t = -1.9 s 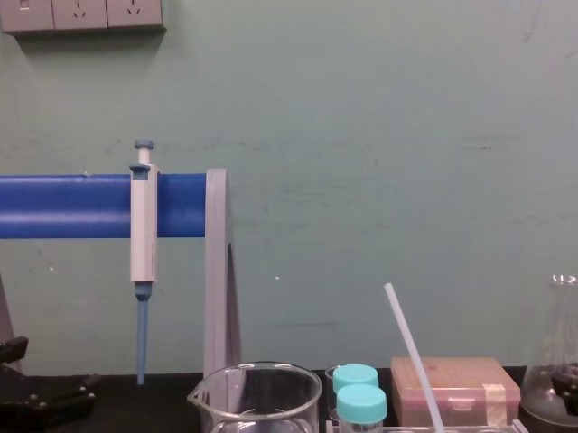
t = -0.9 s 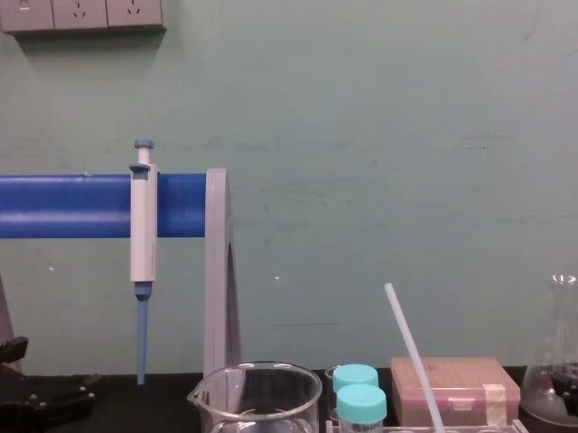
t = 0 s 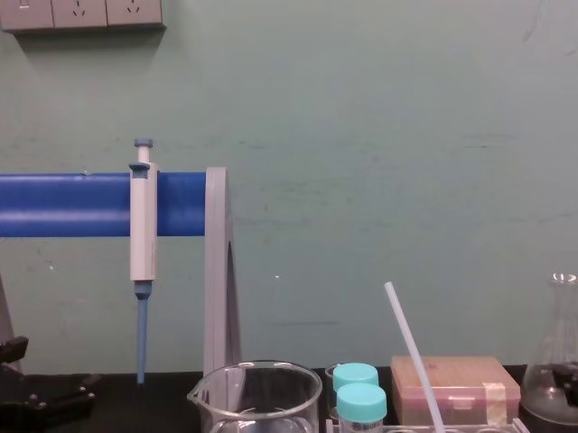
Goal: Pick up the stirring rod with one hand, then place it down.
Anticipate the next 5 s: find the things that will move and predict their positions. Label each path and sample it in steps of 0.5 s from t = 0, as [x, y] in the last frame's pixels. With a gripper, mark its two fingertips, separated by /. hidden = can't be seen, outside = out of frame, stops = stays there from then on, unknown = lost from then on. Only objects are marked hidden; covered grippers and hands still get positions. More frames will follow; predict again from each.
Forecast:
white plastic stirring rod: [429, 398] [429, 398] [429, 398] [429, 398] [429, 398] [429, 398] [429, 398] [435, 399] [437, 390] [425, 361] [437, 317]
right black gripper: [576, 393]/[555, 374] [518, 308]/[503, 300] [430, 300]/[443, 302] [381, 329]/[406, 329] [376, 347]/[402, 344] [381, 347]/[403, 344] [387, 346]/[404, 344] [403, 345]/[409, 343] [406, 334]/[412, 333] [399, 307]/[411, 305] [411, 265]/[424, 263]

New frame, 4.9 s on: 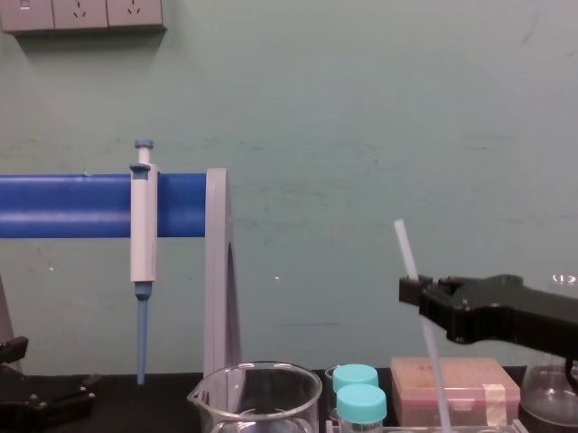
white plastic stirring rod: [431, 342] [463, 217] [506, 175] [509, 180] [512, 184] [513, 187] [512, 190] [512, 191] [511, 196] [510, 203] [499, 216]
right black gripper: [403, 290]/[415, 288] [444, 165]/[458, 164] [488, 124]/[502, 123] [491, 127]/[505, 126] [494, 131]/[507, 130] [494, 135]/[508, 134] [492, 137]/[507, 136] [492, 138]/[507, 137] [491, 143]/[505, 142] [489, 150]/[503, 149] [479, 163]/[493, 163]

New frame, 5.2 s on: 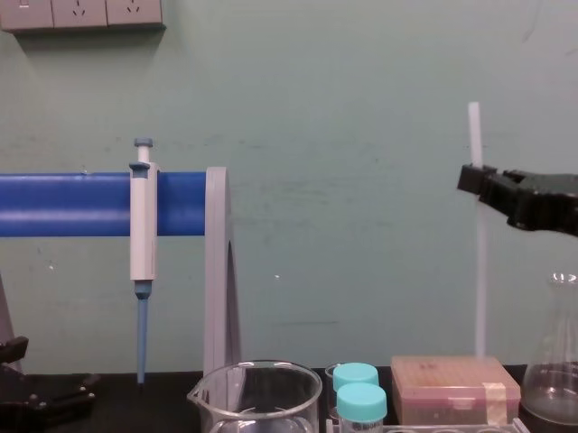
white plastic stirring rod: [480, 230] [459, 272] [447, 291] [446, 301] [449, 315] [450, 330] [451, 345] [442, 357] [442, 376] [443, 386] [439, 390]
right black gripper: [462, 178]/[477, 178] [440, 219]/[456, 217] [428, 238]/[444, 235] [427, 248]/[443, 245] [429, 262]/[445, 259] [431, 276]/[447, 273] [433, 290]/[448, 288] [423, 304]/[438, 301] [420, 325]/[435, 321] [420, 337]/[436, 333] [417, 342]/[437, 333]

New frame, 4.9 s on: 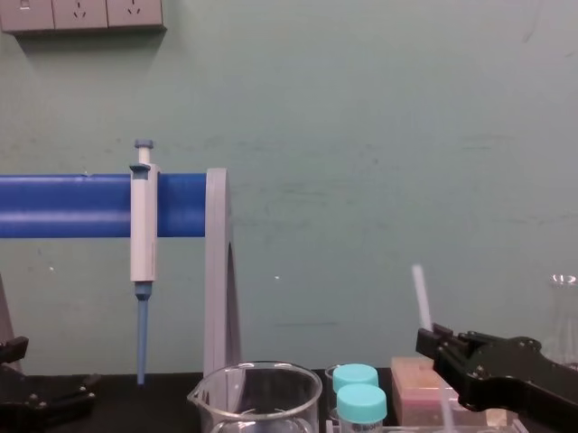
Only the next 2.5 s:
white plastic stirring rod: [442, 387] [427, 400] stops
right black gripper: [420, 341]/[437, 335] [403, 345]/[438, 328] [393, 349]/[450, 324] [518, 337]/[522, 322] [550, 346]/[544, 334] [557, 358]/[552, 346]

